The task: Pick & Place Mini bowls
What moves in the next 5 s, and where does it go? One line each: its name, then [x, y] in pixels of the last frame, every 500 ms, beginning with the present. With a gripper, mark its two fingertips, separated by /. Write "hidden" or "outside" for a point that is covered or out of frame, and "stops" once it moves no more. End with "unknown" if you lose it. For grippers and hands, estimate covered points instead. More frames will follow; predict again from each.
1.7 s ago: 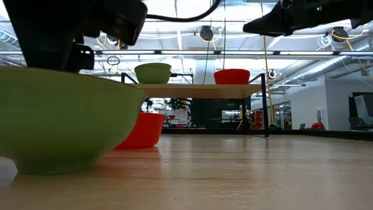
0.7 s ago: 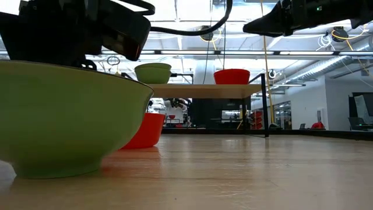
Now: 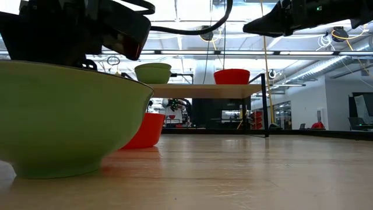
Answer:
green ceramic bowl: [56, 118] [56, 118] [56, 118] [55, 118] [54, 118] [52, 119] [49, 120] [45, 120] [42, 120] [41, 120] [74, 43]
robot's left gripper: [61, 126]/[49, 120] [70, 126]/[61, 122] [75, 126]/[66, 123] [74, 127]/[66, 123] [73, 126]/[67, 124] [67, 121]/[66, 121] [65, 122]/[65, 122] [62, 123]/[62, 122] [61, 123]/[61, 123] [62, 124]/[61, 123] [99, 75]/[99, 74]

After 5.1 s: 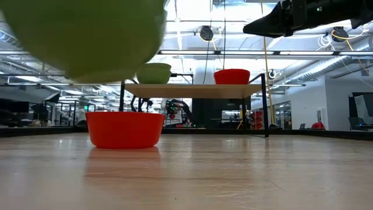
green ceramic bowl: [83, 23] [150, 0] [160, 0] [159, 3] [153, 16] [155, 39] [153, 54] [150, 56] [151, 64] [151, 69] [153, 69]
robot's left gripper: [108, 62]/[108, 61] [156, 13]/[156, 11] outside [157, 5]/[157, 5] [143, 0]/[143, 0] [146, 44]/[146, 43] [143, 58]/[144, 58] [141, 59]/[141, 59] [144, 66]/[145, 66] [141, 69]/[141, 69] [142, 73]/[143, 73]
robot's right gripper: [244, 28]/[244, 30] [244, 28]/[244, 30] [244, 30]/[244, 31] [244, 31]/[244, 33] [244, 37]/[244, 38] [244, 41]/[245, 42] [244, 45]/[246, 45] stops

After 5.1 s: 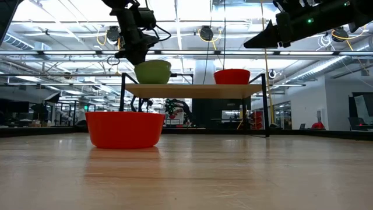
robot's left gripper: [142, 73]/[143, 73] [143, 73]/[146, 72] [141, 70]/[149, 66] [140, 42]/[147, 36] [148, 8]/outside [141, 13]/outside [73, 75]/[82, 70] [90, 103]/[104, 95] [88, 117]/[103, 112] [84, 132]/[100, 129] [89, 131]/[94, 130]

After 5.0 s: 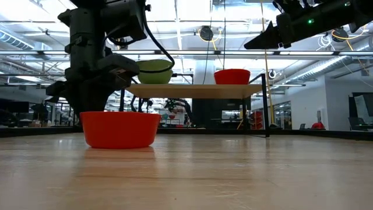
red plastic bowl: [120, 130] [154, 98] [167, 74] [181, 49] [192, 30] [194, 31] [196, 31] [195, 28] [206, 30] [210, 28] [227, 55]
robot's left gripper: [89, 131]/[94, 130] [142, 99]/[142, 99] [179, 38]/[179, 38] [185, 16]/[185, 16] [187, 17]/[187, 18] [187, 17]/[187, 17] [189, 18]/[191, 20] outside outside outside [159, 9]/[159, 6]
robot's right gripper: [245, 46]/[246, 47] [245, 46]/[246, 47] [245, 46]/[246, 47] [234, 30]/[236, 32] [202, 25]/[213, 26] [209, 32]/[218, 30] [212, 28]/[212, 28] [209, 29]/[209, 29] [214, 17]/[214, 17] [215, 27]/[215, 27] [235, 62]/[235, 62]

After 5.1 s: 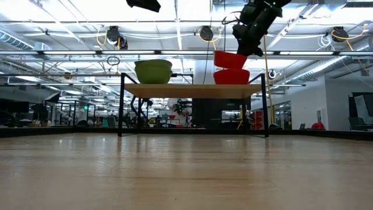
red plastic bowl: [230, 61] [231, 72] [233, 75] stops
robot's left gripper: [160, 11]/[160, 8] [160, 14]/[161, 11] [160, 14]/[160, 11] [160, 14]/[160, 12] [144, 1]/outside outside [96, 6]/[96, 2] [105, 21]/[105, 16] [112, 42]/[112, 37] [109, 42]/[109, 38] [101, 32]/[99, 26]
robot's right gripper: [236, 62]/[236, 62] [235, 69]/[235, 69] [238, 72]/[238, 72] [237, 70]/[240, 72] [241, 31]/[246, 37] [287, 11]/[291, 21] [304, 35]/[310, 46] [277, 21]/[274, 34] [273, 36]/[270, 48] [268, 42]/[267, 50] [287, 30]/[283, 36]

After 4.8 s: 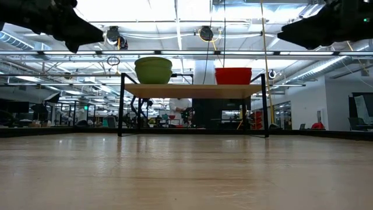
robot's left gripper: [106, 40]/[105, 35] [97, 37]/[94, 32] [100, 53]/[97, 48] [99, 57]/[96, 53] [99, 62]/[95, 59] stops
robot's right gripper: [280, 31]/[277, 37] [292, 34]/[288, 40] [296, 40]/[291, 46] [294, 51]/[290, 56] [308, 53]/[295, 59] [300, 51]/[291, 52] stops

